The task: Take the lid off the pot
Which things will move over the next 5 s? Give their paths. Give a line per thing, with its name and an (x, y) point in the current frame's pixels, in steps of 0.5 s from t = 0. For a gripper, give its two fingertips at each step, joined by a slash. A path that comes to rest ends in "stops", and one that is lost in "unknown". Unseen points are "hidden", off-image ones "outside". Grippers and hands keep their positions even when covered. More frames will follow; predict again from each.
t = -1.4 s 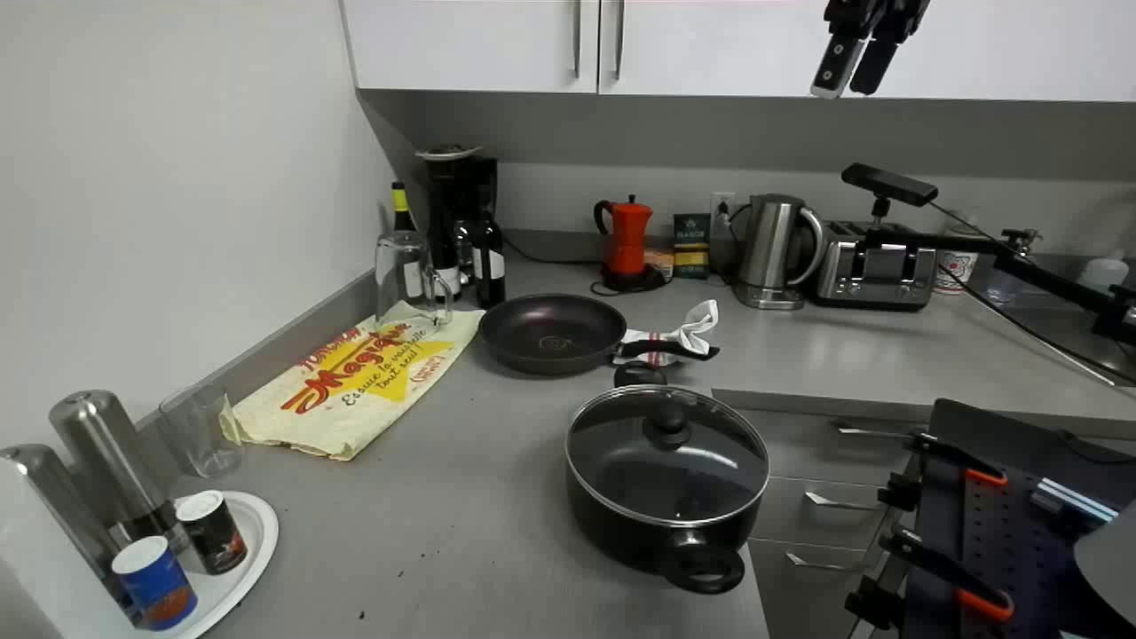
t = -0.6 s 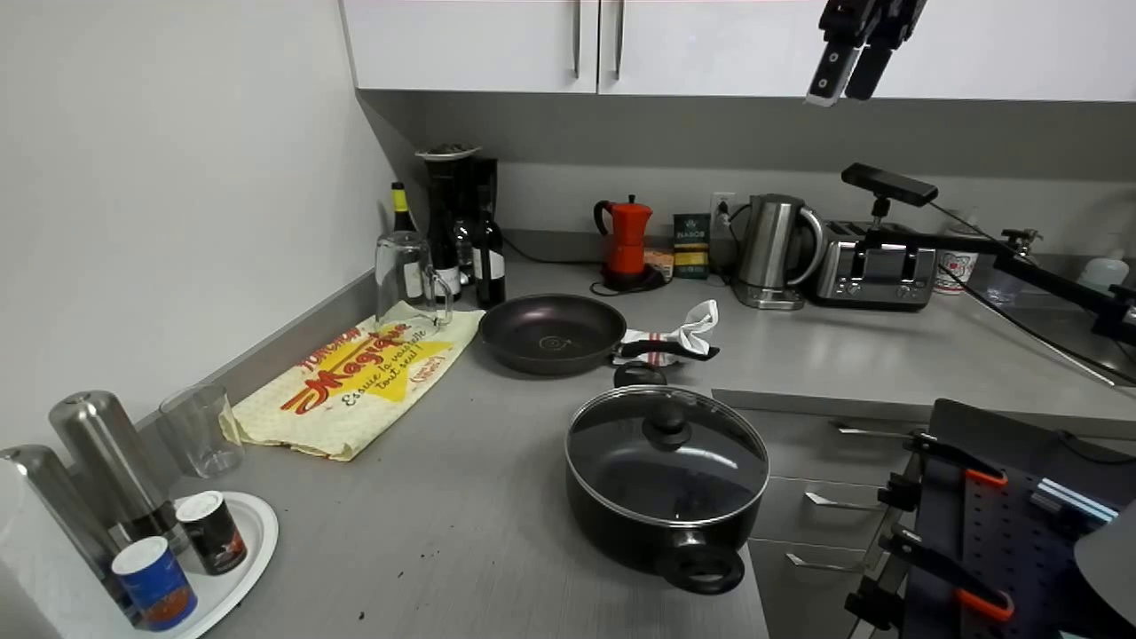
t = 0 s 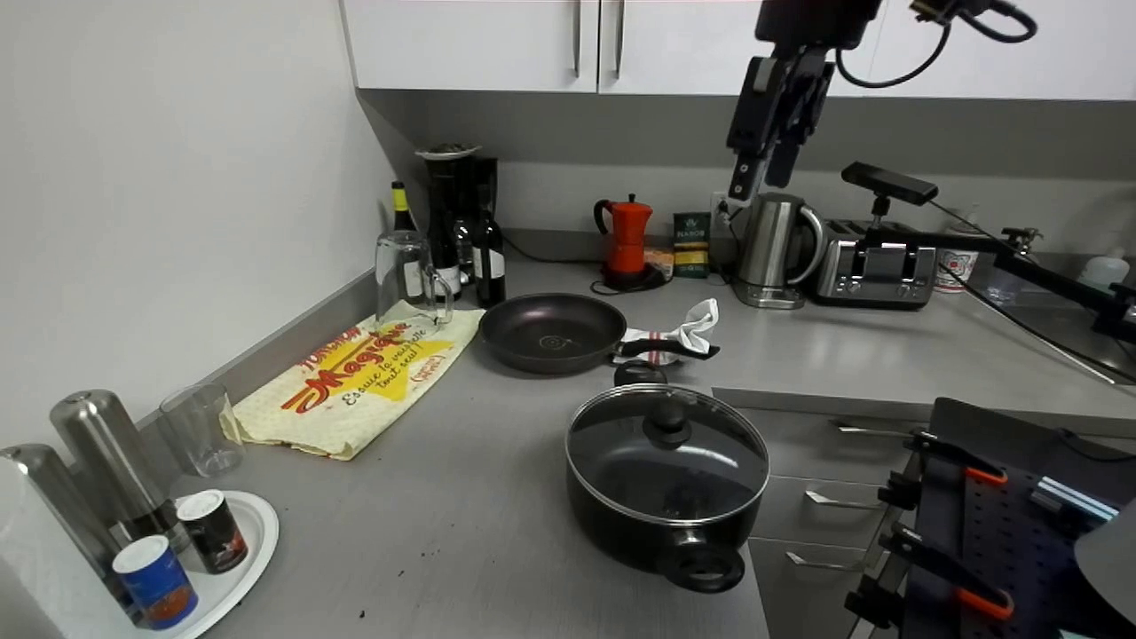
glass pot lid with black knob: (667, 453) (667, 453) (667, 453) (667, 453) (667, 453) (667, 453) (664, 458) (662, 457) (664, 442) (638, 406) (609, 367)
gripper: (772, 183)/(737, 202) (718, 262)/(688, 283) (696, 313)/(671, 338) (693, 355)/(672, 384) (680, 393)/(661, 427) (674, 408)/(655, 444) (667, 418)/(655, 438) (666, 419)/(655, 438) (667, 405)/(657, 424) (655, 368)/(646, 388) (613, 328)/(603, 347)

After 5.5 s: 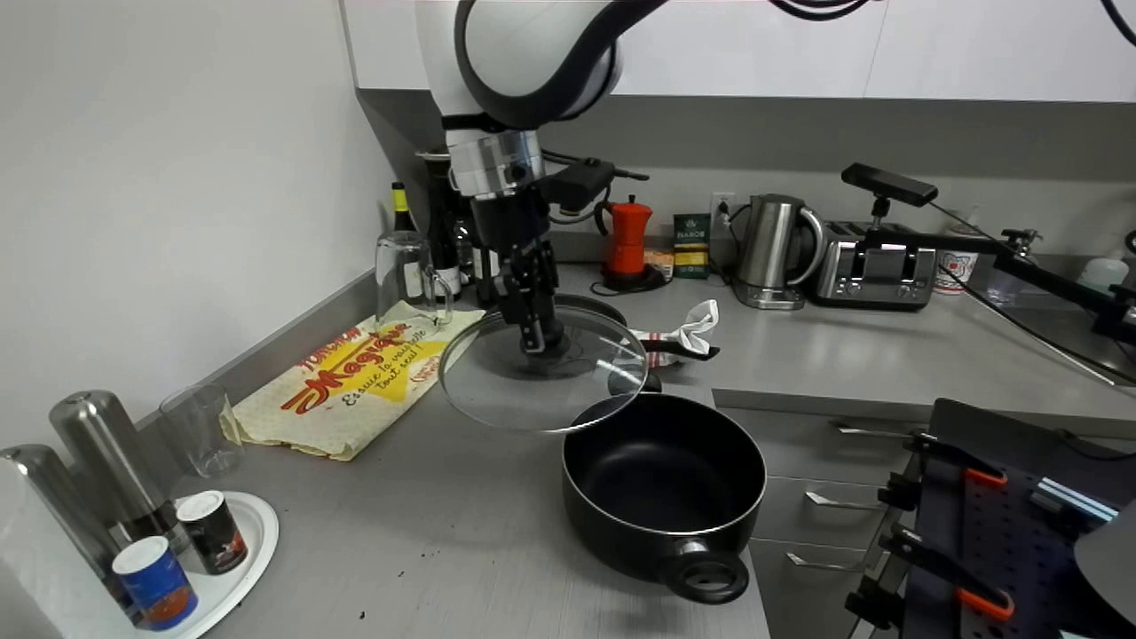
glass pot lid with black knob: (543, 367) (493, 384) (453, 402) (446, 431) (454, 466) (461, 487) (461, 495) stops
gripper: (550, 330)/(538, 348) (501, 348)/(487, 367) (463, 365)/(449, 384) (454, 392)/(440, 412) (463, 429)/(451, 451) (470, 449)/(459, 471) (469, 456)/(457, 479) (471, 458)/(459, 481) (472, 461)/(461, 484) (473, 461)/(461, 484) (474, 450)/(456, 487)

